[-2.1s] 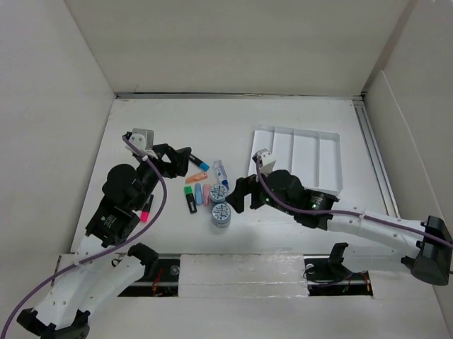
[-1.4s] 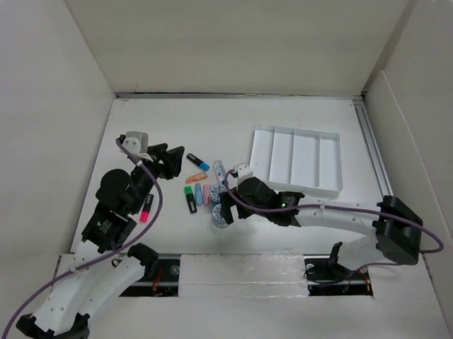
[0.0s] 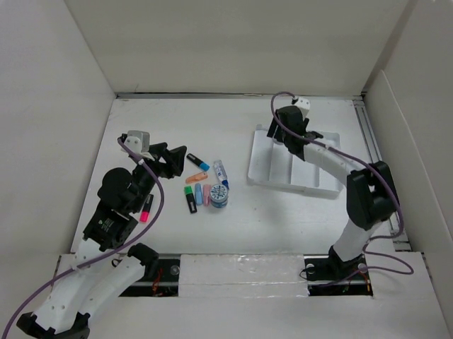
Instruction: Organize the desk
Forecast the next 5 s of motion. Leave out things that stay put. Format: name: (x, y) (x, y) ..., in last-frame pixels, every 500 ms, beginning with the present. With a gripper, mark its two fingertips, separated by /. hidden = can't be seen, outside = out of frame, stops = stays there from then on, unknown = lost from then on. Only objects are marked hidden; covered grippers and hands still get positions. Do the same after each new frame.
blue round jar: (219, 196) (219, 196) (219, 196) (219, 196) (227, 178) (260, 157) (280, 155) (283, 161) stops
clear glue bottle with blue cap: (222, 174) (222, 174) (222, 174) hidden (222, 174) (222, 174) (222, 174) (222, 174) (222, 174) (259, 157) (305, 140)
right gripper: (268, 136)/(286, 142) (270, 133)/(291, 141) (233, 151)/(245, 161) (211, 205)/(230, 200) (221, 188)/(237, 188) (251, 161)/(269, 167) (264, 154)/(286, 163) (257, 159)/(282, 168) (228, 176)/(242, 178) (253, 163)/(262, 165) (298, 141)/(307, 146)

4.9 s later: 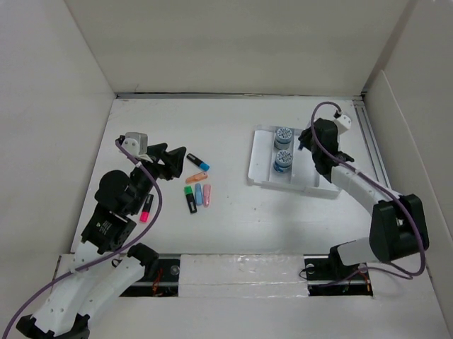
clear glue bottle with blue cap: (306, 136) (304, 152) hidden (297, 155) stops
pink translucent case: (207, 195) (207, 195) (207, 195) (207, 195) (212, 193) (277, 157) (318, 150) (327, 156) stops
left gripper: (167, 144)/(186, 148) (168, 144)/(187, 148) (166, 144)/(184, 147) (160, 143)/(178, 146) (159, 143)/(177, 145) (161, 143)/(179, 146) (163, 143)/(181, 146) (163, 143)/(182, 146) (156, 144)/(174, 145) (144, 145)/(163, 142) (142, 145)/(161, 142)
right gripper: (299, 139)/(307, 144) (294, 146)/(306, 154) (245, 162)/(253, 169) (209, 194)/(218, 194) (207, 197)/(217, 197) (273, 156)/(280, 161) (317, 146)/(321, 153) (320, 144)/(325, 154) (272, 160)/(280, 168) (212, 194)/(223, 195) (195, 203)/(205, 203)

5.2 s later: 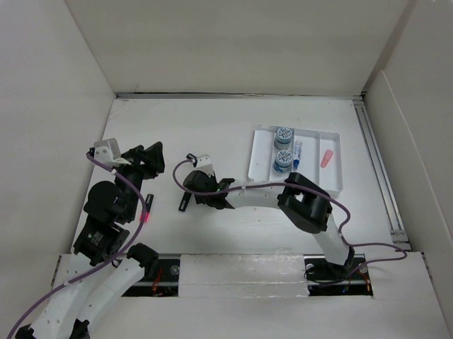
blue translucent case: hidden hidden (305, 141) (324, 164) (335, 177) stops
orange translucent case: hidden (196, 178) (196, 178) (196, 178) (196, 178) (196, 178) (195, 177) (198, 171) (225, 158) (252, 145) (326, 164)
right gripper: (196, 203)/(205, 203) (230, 172)/(238, 175) (294, 139)/(302, 146) (307, 148)/(317, 160) (267, 153)/(276, 165) (218, 170)/(228, 174) (189, 182)/(202, 181) (191, 175)/(202, 176) (219, 160)/(226, 165) (248, 144)/(251, 154) (321, 161)/(327, 169)

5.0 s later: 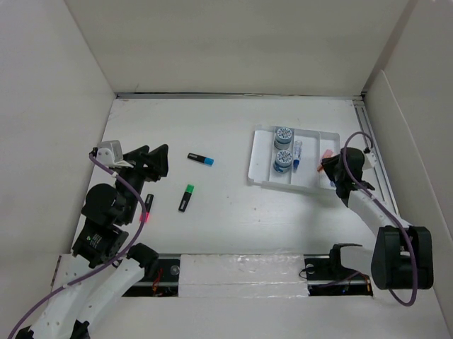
orange translucent case: (326, 164) hidden hidden (326, 179) (326, 179) (326, 179) hidden (326, 179) stops
black highlighter with blue cap: (200, 159) (200, 159) (200, 159) (200, 159) (201, 159) (211, 158) (240, 156) (261, 154) (263, 156) stops
right gripper: (321, 161)/(327, 169) (300, 157)/(308, 168) (255, 162)/(266, 170) (199, 173)/(211, 170) (199, 168)/(209, 163) (210, 165)/(219, 161) (236, 160)/(245, 158) (230, 168)/(241, 167) (183, 198)/(196, 196) (190, 202)/(201, 202) (225, 180)/(234, 181)

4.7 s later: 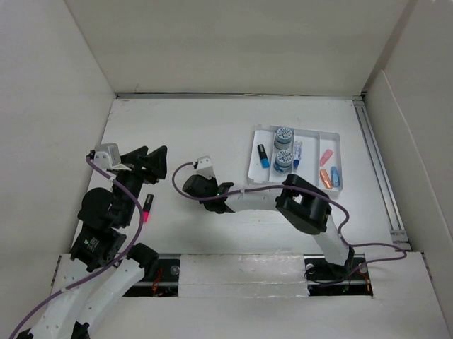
black highlighter with green cap: hidden (263, 150) (255, 160) stops
black highlighter with pink cap: (147, 208) (147, 208) (147, 208) (147, 208) (147, 208) (147, 208) (150, 208) (171, 213) (196, 213) (197, 213) (195, 209)
left gripper: (147, 147)/(166, 146) (152, 145)/(172, 145) (157, 146)/(176, 146) (161, 155)/(175, 161) (139, 144)/(158, 151) (114, 142)/(142, 139) (117, 150)/(136, 149) (113, 158)/(130, 159) (136, 151)/(154, 150) (139, 150)/(158, 149) (140, 150)/(158, 149)
right gripper: (199, 203)/(208, 203) (246, 162)/(255, 163) (252, 155)/(261, 158) (253, 157)/(263, 165) (225, 180)/(234, 189) (164, 211)/(177, 208) (144, 213)/(159, 209) (164, 217)/(176, 220) (193, 217)/(199, 209) (193, 230)/(202, 221) (181, 223)/(197, 218)

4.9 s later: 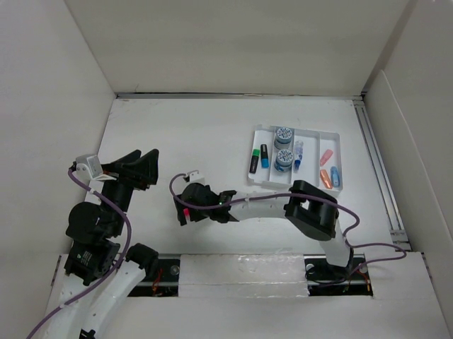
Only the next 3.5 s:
black highlighter with pink cap: (196, 210) (190, 201) (203, 205) (230, 183) (257, 160) (270, 148) stops
left gripper: (139, 150)/(158, 149) (142, 150)/(160, 149) (142, 150)/(161, 148) (144, 149)/(163, 147) (145, 149)/(166, 147) (146, 148)/(168, 147) (146, 149)/(172, 148) (146, 149)/(173, 148)
right gripper: (182, 225)/(197, 220) (178, 210)/(197, 207) (198, 212)/(209, 211) (219, 186)/(235, 187) (241, 160)/(261, 164) (250, 157)/(270, 158) (250, 178)/(261, 171) (262, 185)/(268, 173)

